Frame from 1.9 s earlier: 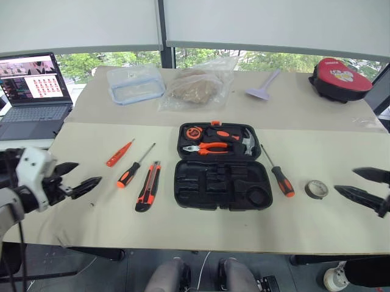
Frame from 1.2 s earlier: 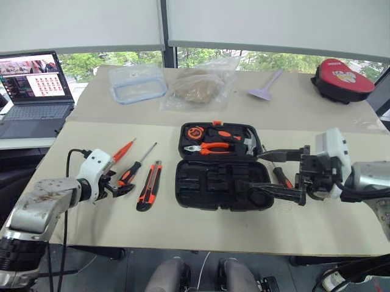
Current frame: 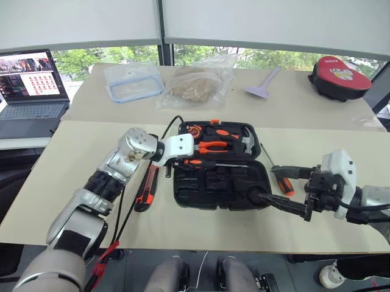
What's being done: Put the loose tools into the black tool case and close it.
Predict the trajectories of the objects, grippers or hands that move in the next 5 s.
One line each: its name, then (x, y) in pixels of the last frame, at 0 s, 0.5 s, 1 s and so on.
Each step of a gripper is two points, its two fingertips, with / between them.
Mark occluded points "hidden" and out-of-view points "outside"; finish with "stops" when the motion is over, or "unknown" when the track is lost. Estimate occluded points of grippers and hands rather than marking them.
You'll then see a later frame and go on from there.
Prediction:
black and orange screwdriver: (280, 175) (282, 176) (283, 176) (283, 175) (279, 174) (284, 171) (258, 170) (238, 169) (232, 172) stops
left gripper: (196, 164)/(194, 170) (201, 163)/(199, 168) (209, 162)/(207, 166) (214, 163)/(212, 168) (203, 156)/(202, 180) (196, 153)/(197, 182) (187, 157)/(188, 186) (183, 161)/(183, 191) (183, 161)/(183, 190) (182, 158)/(183, 187) (181, 158)/(182, 186)
right gripper: (271, 170)/(258, 195) (271, 170)/(258, 195) (272, 170)/(259, 194) (284, 171)/(268, 192) (293, 173)/(273, 186) (294, 174)/(280, 178) (268, 168)/(262, 177) (244, 163)/(242, 175) (237, 157)/(239, 182) (227, 163)/(227, 173) (223, 169)/(223, 173)

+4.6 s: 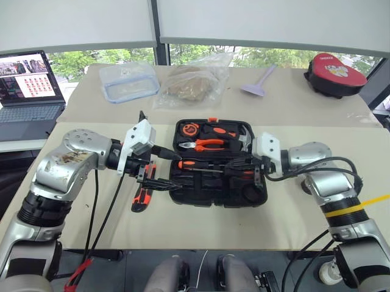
orange voltage tester pen: (116, 152) hidden (116, 152) (119, 151) (127, 155) (171, 167) (200, 175) (205, 176) stops
left gripper: (182, 158)/(183, 187) (180, 158)/(182, 186) (97, 148)/(115, 164) (105, 145)/(119, 157) (124, 152)/(130, 158) (167, 164)/(168, 170) (196, 172)/(194, 178) (203, 173)/(202, 178) (205, 169)/(204, 173) (205, 172)/(204, 175) (199, 171)/(197, 175)
right gripper: (225, 164)/(224, 170) (222, 170)/(222, 174) (246, 154)/(241, 169) (243, 155)/(234, 181) (244, 155)/(234, 181) (254, 166)/(242, 191) (258, 174)/(246, 198) (259, 172)/(246, 196) stops

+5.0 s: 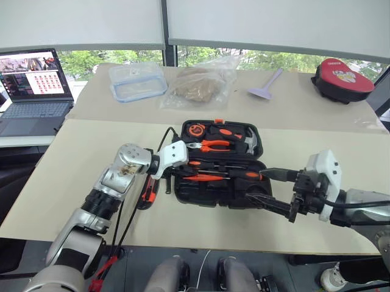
orange and black utility knife: (150, 185) (149, 185) (149, 185) (149, 186) (148, 186) (148, 186) (148, 186) (148, 186) (144, 182) (186, 144) (206, 189)
left gripper: (199, 171)/(197, 175) (199, 171)/(198, 175) (198, 171)/(197, 175) (209, 170)/(207, 175) (207, 178)/(205, 182) (201, 172)/(200, 176) (112, 176)/(132, 193) (140, 176)/(160, 186) (141, 181)/(153, 186) (182, 140)/(184, 154) (202, 181)/(198, 194)
right gripper: (259, 172)/(245, 195) (258, 174)/(245, 196) (257, 177)/(244, 199) (256, 177)/(244, 199) (256, 179)/(244, 201) (255, 176)/(243, 197) (239, 171)/(233, 201) (235, 178)/(229, 210) (235, 181)/(228, 211) (248, 186)/(241, 215) (251, 189)/(241, 217)

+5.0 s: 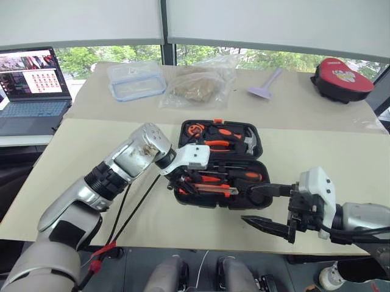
roll of black tape: hidden hidden hidden hidden hidden hidden hidden (318, 189) (316, 189) (315, 189) (299, 182)
left gripper: (202, 181)/(198, 194) (205, 186)/(201, 201) (201, 185)/(199, 190) (187, 183)/(185, 188) (193, 181)/(191, 186) (207, 176)/(205, 181) (219, 181)/(216, 185) (212, 175)/(209, 185) (182, 166)/(179, 198) (183, 169)/(182, 203) (179, 166)/(180, 200)
right gripper: (251, 189)/(241, 217) (253, 183)/(241, 210) (252, 182)/(240, 209) (253, 182)/(241, 209) (254, 182)/(241, 208) (254, 181)/(241, 206) (254, 180)/(241, 205) (274, 184)/(260, 208) (327, 182)/(308, 200) (312, 189)/(300, 200) (295, 181)/(288, 186)

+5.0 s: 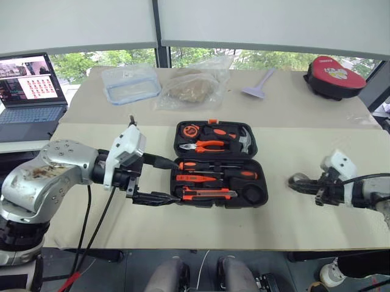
black and orange screwdriver: (203, 165) (204, 165) (205, 165) (205, 165) (205, 167) (201, 193) (201, 196) (201, 198) (202, 199) (201, 195) (201, 164)
black and orange screwdriver: (233, 174) (234, 174) (235, 174) (235, 174) (236, 175) (235, 205) (235, 206) (236, 207) (236, 207) (235, 202) (232, 171)
orange voltage tester pen: (197, 178) (198, 178) (198, 178) (198, 178) (199, 179) (194, 209) (195, 212) (195, 216) (196, 216) (196, 211) (196, 177)
orange and black utility knife: (205, 194) (207, 194) (207, 194) (208, 194) (208, 195) (204, 228) (205, 232) (206, 236) (207, 235) (207, 229) (206, 192)
roll of black tape: (299, 182) (266, 188) (256, 192) (256, 193) (257, 195) (258, 231) (260, 232) (262, 232) (263, 232) (261, 225) (254, 188)
black tool case: (218, 165) (219, 165) (219, 165) (219, 165) (221, 166) (218, 195) (219, 197) (220, 199) (221, 198) (219, 192) (218, 153)
left gripper: (179, 166)/(180, 200) (181, 172)/(179, 205) (179, 172)/(177, 197) (175, 171)/(174, 184) (173, 175)/(172, 178) (165, 203)/(164, 207) (173, 183)/(172, 187) (181, 162)/(180, 166) (175, 156)/(174, 160) (172, 153)/(172, 157) (174, 120)/(174, 123)
right gripper: (295, 181)/(288, 186) (262, 188)/(254, 194) (256, 186)/(251, 193) (261, 177)/(259, 182) (268, 176)/(268, 179) (272, 209)/(272, 214) (264, 186)/(264, 191) (257, 163)/(257, 167) (254, 156)/(254, 160) (252, 151)/(252, 155) (257, 120)/(257, 125)

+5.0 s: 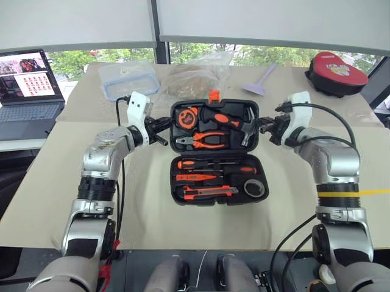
roll of black tape: (254, 188) (251, 194) (248, 200) hidden hidden hidden hidden hidden hidden hidden hidden
black tool case: (218, 153) (218, 157) (217, 175) (216, 186) (218, 186) (221, 178) stops
left gripper: (174, 120)/(174, 123) (171, 126)/(171, 130) (143, 152)/(154, 163) (141, 163)/(149, 174) (186, 150)/(185, 154) (186, 158)/(186, 161) (238, 180)/(236, 183) (238, 180)/(236, 183) (238, 179)/(236, 183) (241, 178)/(239, 181) (242, 179)/(240, 182)
right gripper: (257, 120)/(257, 125) (265, 130)/(264, 134) (273, 171)/(268, 179) (270, 212)/(266, 222) (252, 222)/(251, 225) (258, 186)/(257, 189) (260, 195)/(259, 198) (251, 201)/(250, 203) (242, 207)/(241, 209) (232, 207)/(232, 209) (239, 207)/(239, 210)

